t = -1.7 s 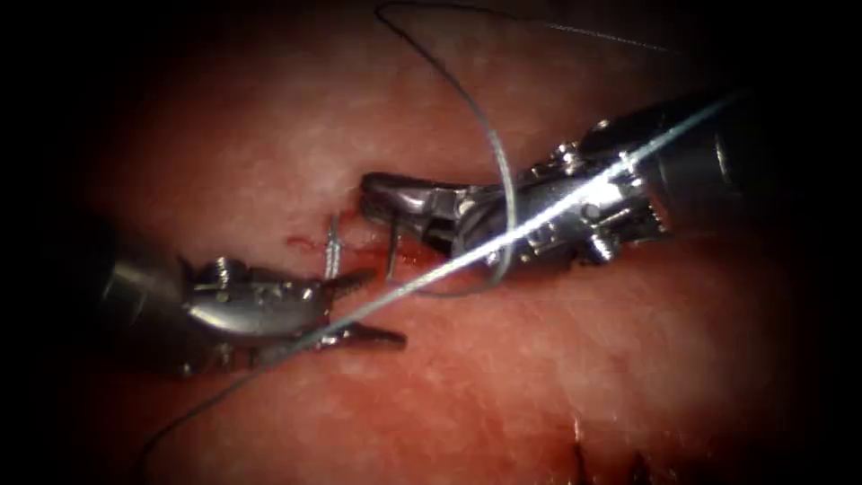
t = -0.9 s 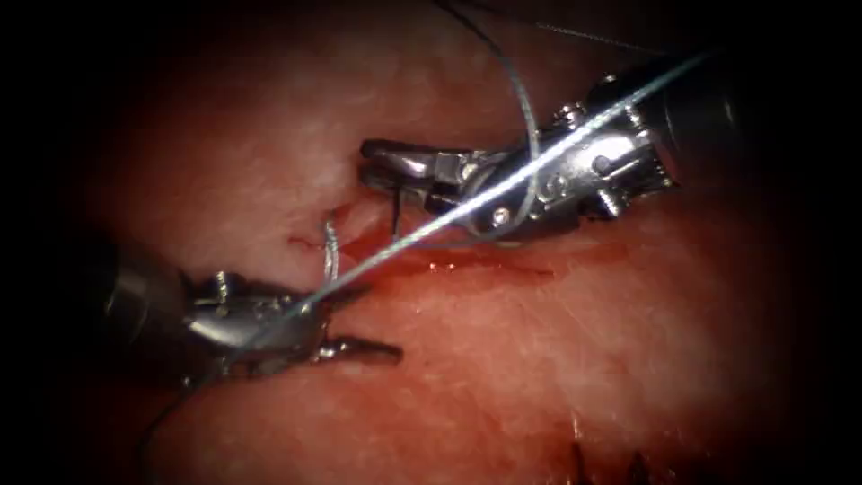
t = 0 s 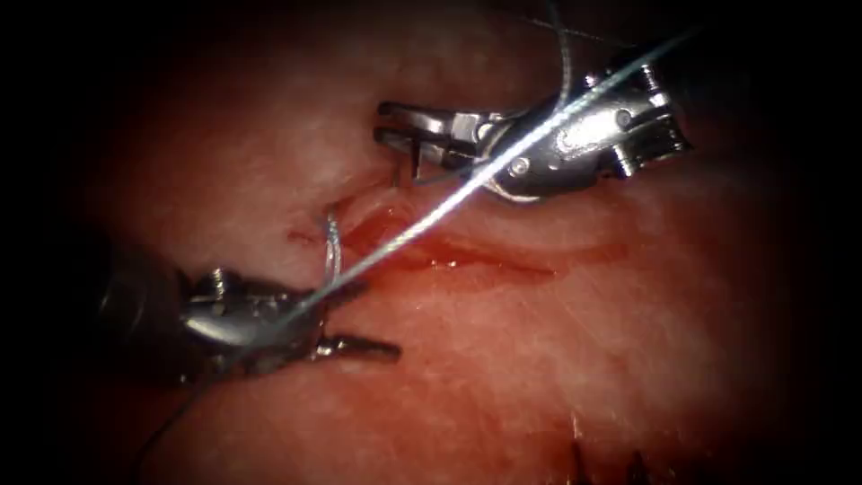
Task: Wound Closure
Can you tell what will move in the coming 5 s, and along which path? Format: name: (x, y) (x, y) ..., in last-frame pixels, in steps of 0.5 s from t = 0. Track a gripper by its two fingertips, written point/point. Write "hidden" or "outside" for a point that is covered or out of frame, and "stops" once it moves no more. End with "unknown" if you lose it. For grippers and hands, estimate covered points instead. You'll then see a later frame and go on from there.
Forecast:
curved suture needle: (411, 162) (408, 155) (395, 145) (388, 152) (372, 189) (386, 268) (389, 287) (389, 256) (389, 249) (384, 237) (386, 274)
braided suture thread: (505, 162) (491, 156) (485, 170) (492, 203) (529, 290) (546, 275) (552, 269) (552, 264) (552, 263) (552, 264) (545, 280)
left gripper: (368, 286)/(400, 353) (367, 286)/(398, 353) (365, 286)/(396, 354) (366, 288)/(397, 356) (360, 295)/(389, 364) (352, 298)/(379, 370) (376, 307)/(386, 390) (398, 289)/(391, 385) (411, 270)/(398, 358) (418, 303)/(416, 325) (416, 339)/(416, 364)
right gripper: (379, 108)/(374, 135) (377, 104)/(373, 130) (370, 93)/(366, 119) (364, 79)/(358, 100) (337, 115)/(334, 133) (352, 195)/(347, 215) (384, 218)/(366, 272) (444, 187)/(429, 250) (457, 181)/(442, 242) stops

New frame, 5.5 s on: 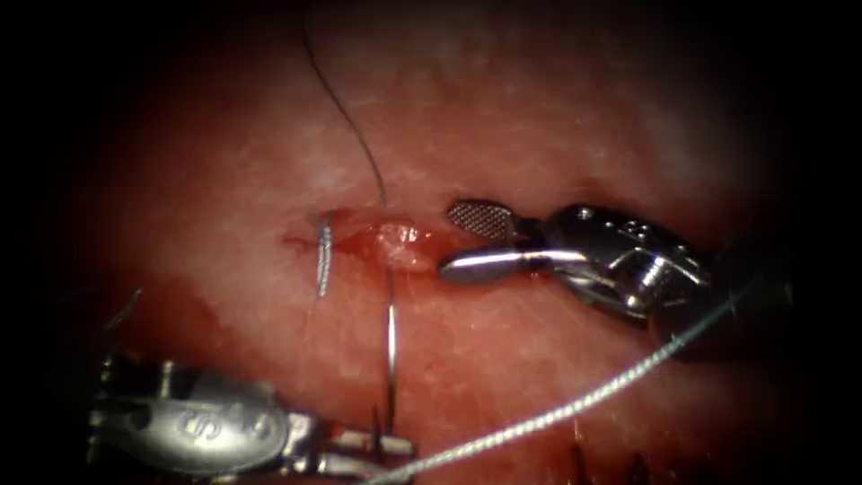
curved suture needle: (392, 366) (385, 280) (373, 210) (401, 222) (418, 238) (418, 251) (424, 250) (432, 246) (440, 242) (437, 245) (433, 246)
braided suture thread: (512, 330) (505, 317) (494, 305) (481, 298) (473, 291) (466, 284) stops
left gripper: (415, 449)/(411, 476) (420, 358)/(419, 388) (416, 299)/(417, 326) (445, 317)/(444, 344) (461, 331)/(460, 358) (457, 346)/(460, 373) (439, 326)/(442, 347) (419, 297)/(420, 312) (399, 268)/(399, 276) (393, 263)/(392, 271) (390, 261)/(386, 269)
right gripper: (447, 212)/(439, 271) (419, 241)/(415, 294) (435, 210)/(432, 257) (427, 215)/(431, 260) (402, 221)/(407, 265) (380, 229)/(382, 248) (389, 211)/(389, 226) (406, 187)/(405, 204) (423, 163)/(420, 182) stops

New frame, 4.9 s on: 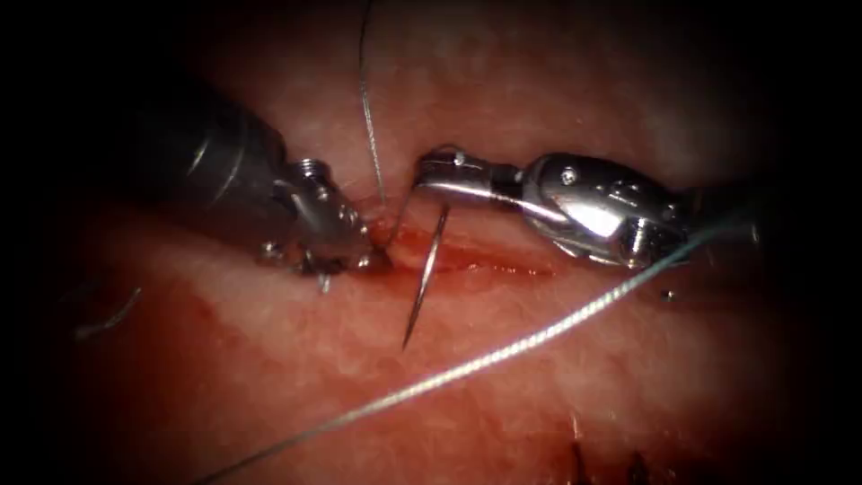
curved suture needle: (434, 248) (430, 240) (415, 216) (407, 236) (404, 242) (404, 234) (396, 226) (401, 234) (399, 222) stops
braided suture thread: (471, 286) (465, 276) (458, 263) (452, 263) (451, 263) (446, 257) (438, 249) (444, 256) (451, 263) (454, 268) (456, 273)
left gripper: (389, 259)/(387, 267) (391, 269)/(385, 278) (387, 292)/(381, 300) (383, 301)/(378, 309) (376, 337)/(371, 345) (384, 344)/(381, 353) (389, 325)/(388, 337) (374, 342)/(372, 352) (372, 344)/(369, 353) stops
right gripper: (419, 162)/(415, 181) (415, 148)/(411, 172) (404, 116)/(399, 140) (378, 146)/(375, 170) (368, 171)/(366, 194) (371, 160)/(368, 183) (354, 150)/(350, 174) (364, 160)/(361, 185) (373, 155)/(366, 179) (373, 147)/(366, 171) (372, 139)/(366, 163)

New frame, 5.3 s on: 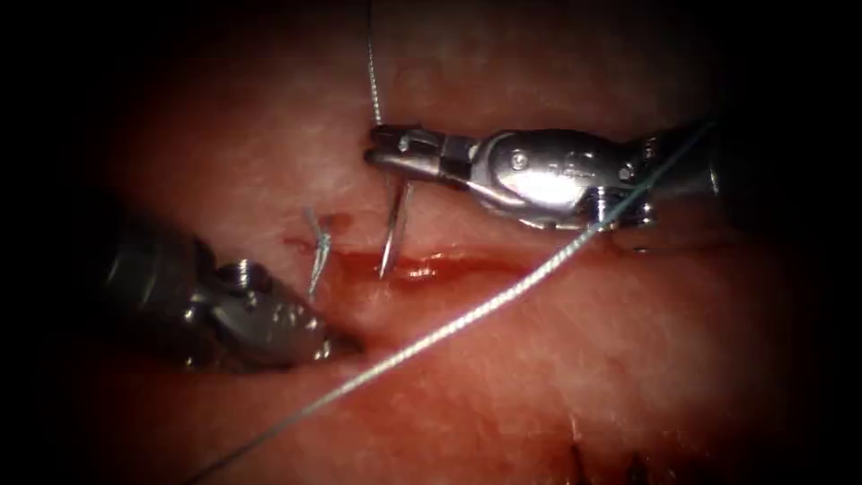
curved suture needle: (396, 220) (383, 225) (368, 275) (361, 313) (379, 262) (382, 252) (370, 302) (355, 365) (327, 385) (289, 361) (242, 305)
braided suture thread: (458, 276) (465, 283) (467, 286) (481, 296) (495, 296) (498, 296) (506, 301) (515, 307) (507, 310) (492, 310) (492, 310)
left gripper: (365, 345)/(362, 353) (368, 347)/(366, 355) (360, 349)/(357, 356) (340, 342)/(338, 353) (342, 316)/(342, 347) (382, 306)/(384, 348) (384, 348)/(382, 386) (374, 401)/(366, 433) (349, 410)/(339, 443) (311, 375)/(302, 414) (267, 315)/(259, 355)
right gripper: (372, 135)/(366, 158) (353, 135)/(347, 157) (331, 203)/(328, 224) (340, 267)/(335, 290) (413, 220)/(395, 274) (420, 219)/(401, 283) (418, 245)/(407, 318) (417, 275)/(415, 358) (390, 277)/(389, 361) (357, 265)/(350, 346) (362, 284)/(355, 350)

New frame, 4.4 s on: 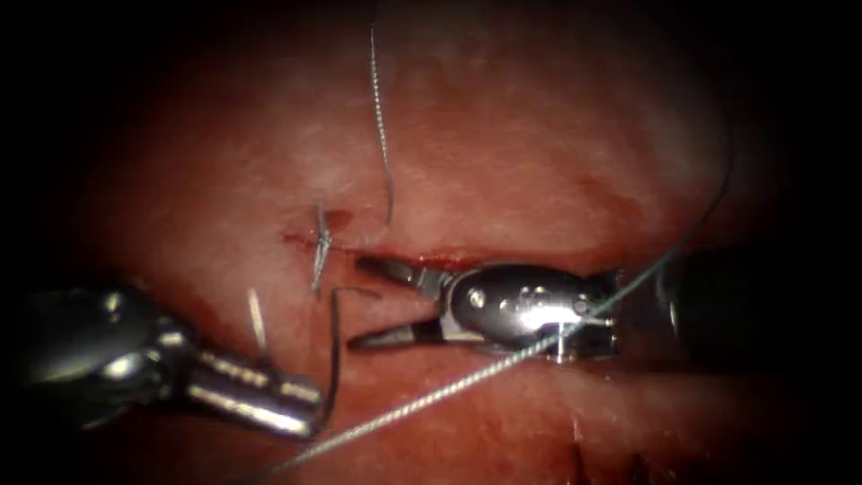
curved suture needle: (299, 377) (246, 296) (222, 339) (162, 303) hidden hidden (114, 119) (119, 121) (116, 105) (114, 92) (119, 100)
braided suture thread: (492, 310) (492, 310) (492, 310) (460, 306) (404, 290) (397, 276) (418, 310) (411, 256) (400, 241) (391, 229) (403, 236)
left gripper: (321, 392)/(311, 431) (272, 309)/(265, 348) (248, 342)/(236, 385) (181, 307)/(172, 346) outside outside (112, 124)/(108, 150) (119, 128)/(114, 152) (110, 112)/(106, 137) (104, 100)/(100, 124) (127, 108)/(124, 133)
right gripper: (356, 263)/(349, 344) (364, 275)/(356, 354) (353, 319)/(353, 331) (375, 364)/(373, 393) (366, 282)/(350, 383) (376, 253)/(356, 337) (368, 345)/(366, 358) (280, 349)/(257, 473) (319, 329)/(308, 391) (366, 317)/(365, 330) (332, 401)/(325, 438)

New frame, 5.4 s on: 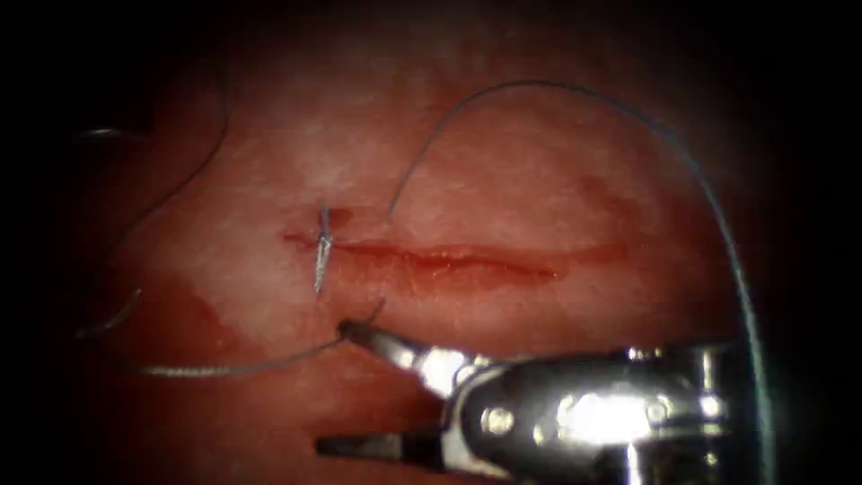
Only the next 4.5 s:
curved suture needle: (119, 100) (119, 100) (124, 102) (131, 105) (132, 105) (137, 107) (139, 108) (139, 108) (146, 114) (150, 118)
braided suture thread: (424, 236) (424, 236) (411, 236) (416, 236) (396, 225) (391, 222) (397, 229) (412, 243) (418, 249) (364, 255)
left gripper: (127, 108)/(124, 133) (131, 108)/(129, 133) (135, 109)/(135, 135) (141, 114)/(141, 138) (143, 115)/(144, 139) (147, 119)/(150, 142) (148, 120)/(151, 143) (148, 121)/(151, 145) (157, 126)/(161, 151) (163, 129)/(168, 153)
right gripper: (339, 327)/(317, 446) (388, 265)/(368, 352) (374, 348)/(373, 361) (300, 408)/(287, 463) (370, 302)/(351, 391) (358, 312)/(354, 342) (361, 337)/(355, 375) (373, 322)/(353, 406) (381, 278)/(358, 368) (368, 361)/(363, 392)

